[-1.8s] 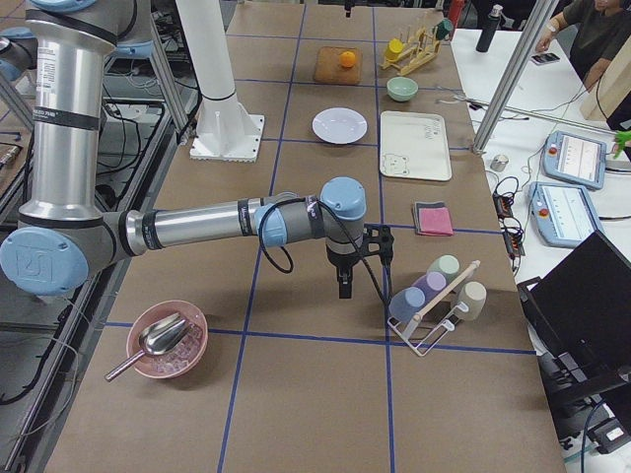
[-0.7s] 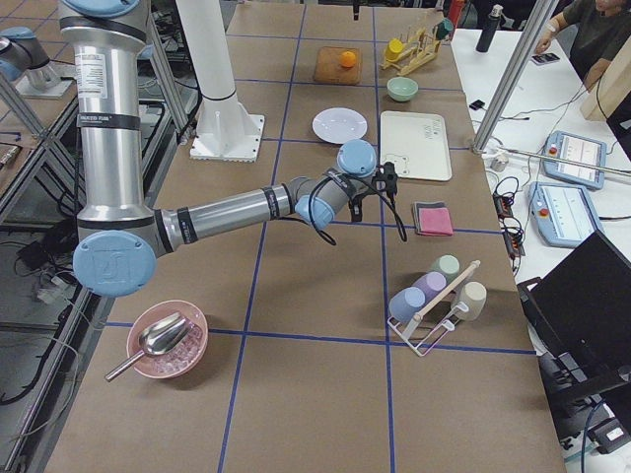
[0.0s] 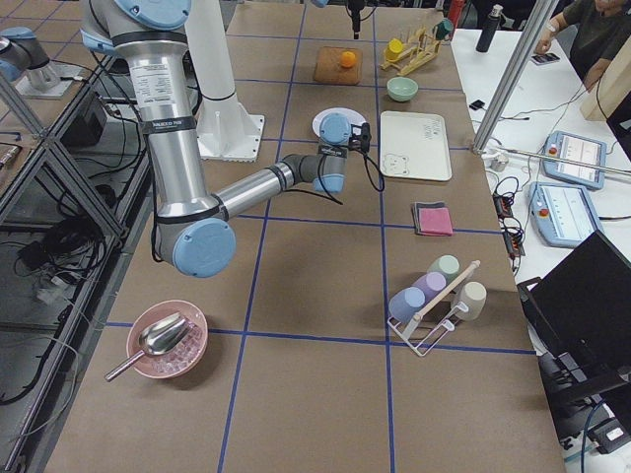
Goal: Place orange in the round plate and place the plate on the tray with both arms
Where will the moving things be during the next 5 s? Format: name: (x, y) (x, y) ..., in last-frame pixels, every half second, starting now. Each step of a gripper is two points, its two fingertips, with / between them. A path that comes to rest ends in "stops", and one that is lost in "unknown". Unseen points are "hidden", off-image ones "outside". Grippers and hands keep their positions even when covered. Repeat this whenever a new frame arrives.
orange: (348, 59) (348, 59) (348, 59) (348, 59) (350, 61) (349, 70) (344, 86) (338, 102) (335, 114) (337, 119) (339, 123)
robot's left gripper: (353, 34)/(354, 42) (351, 48)/(353, 56) (349, 52)/(350, 61) (346, 54)/(347, 64) (345, 57)/(347, 66) (351, 66)/(354, 74) (342, 90)/(347, 98) (333, 105)/(338, 114) (330, 113)/(335, 123) (332, 110)/(337, 121) (336, 103)/(342, 113)
robot's right gripper: (335, 129)/(334, 155) (330, 117)/(328, 142) (329, 117)/(327, 142) (328, 117)/(327, 142) (328, 117)/(327, 142) (336, 120)/(336, 145) (339, 121)/(338, 145) (337, 123)/(336, 145) (335, 125)/(333, 147) (333, 124)/(332, 146) (334, 120)/(333, 140)

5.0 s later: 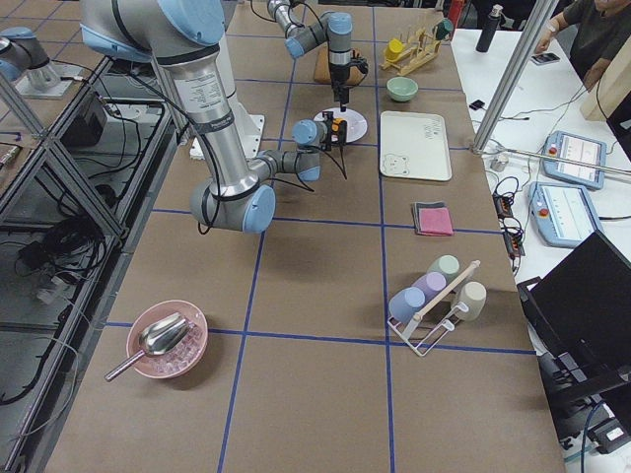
orange: (339, 124) (340, 113) (344, 109) (348, 107) (347, 108) (346, 111) stops
white round plate: (339, 125) (341, 122) (344, 118) stops
robot's left gripper: (336, 104)/(342, 113) (336, 101)/(342, 110) (335, 98)/(341, 107) (338, 92)/(344, 100) (340, 87)/(346, 95) (340, 87)/(346, 94) (340, 87)/(346, 94) (340, 86)/(346, 94) (341, 80)/(345, 88) (341, 75)/(345, 83) (341, 74)/(345, 82)
robot's right gripper: (334, 120)/(333, 141) (336, 116)/(334, 131) (340, 104)/(338, 115) (341, 109)/(341, 111) (341, 110)/(341, 111) (341, 110)/(341, 111) (341, 109)/(341, 112) (342, 110)/(339, 126) (343, 119)/(338, 141) (344, 117)/(339, 138) (342, 115)/(337, 136)

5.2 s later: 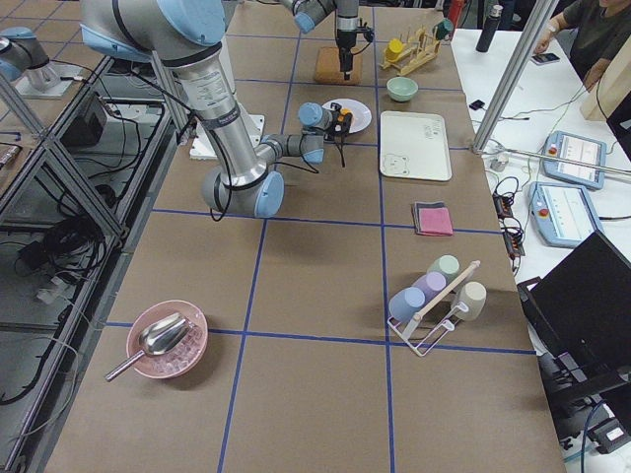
orange: (345, 115) (351, 105) (358, 98) (366, 91) (373, 84) (397, 103) (417, 123) (417, 131) (412, 131) (406, 131) (405, 131)
white round plate: (345, 115) (347, 110) (355, 103) (364, 96) (373, 89) (395, 107) (413, 127) (412, 137) stops
robot's left gripper: (342, 74)/(345, 82) (342, 74)/(346, 81) (343, 72)/(347, 80) (349, 58)/(353, 64) (353, 43)/(354, 49) (359, 34)/(358, 41) (361, 32)/(359, 39) (362, 31)/(360, 38) (362, 30)/(360, 38) (362, 24)/(359, 32) (359, 11)/(354, 20)
robot's right gripper: (340, 115)/(336, 133) (339, 114)/(337, 122) (338, 114)/(338, 115) (339, 109)/(338, 110) (357, 93)/(356, 94) (388, 111)/(388, 111) (396, 129)/(395, 130) (394, 133)/(391, 138) (389, 123)/(382, 144) (382, 146)/(378, 170) (367, 215)/(371, 243)

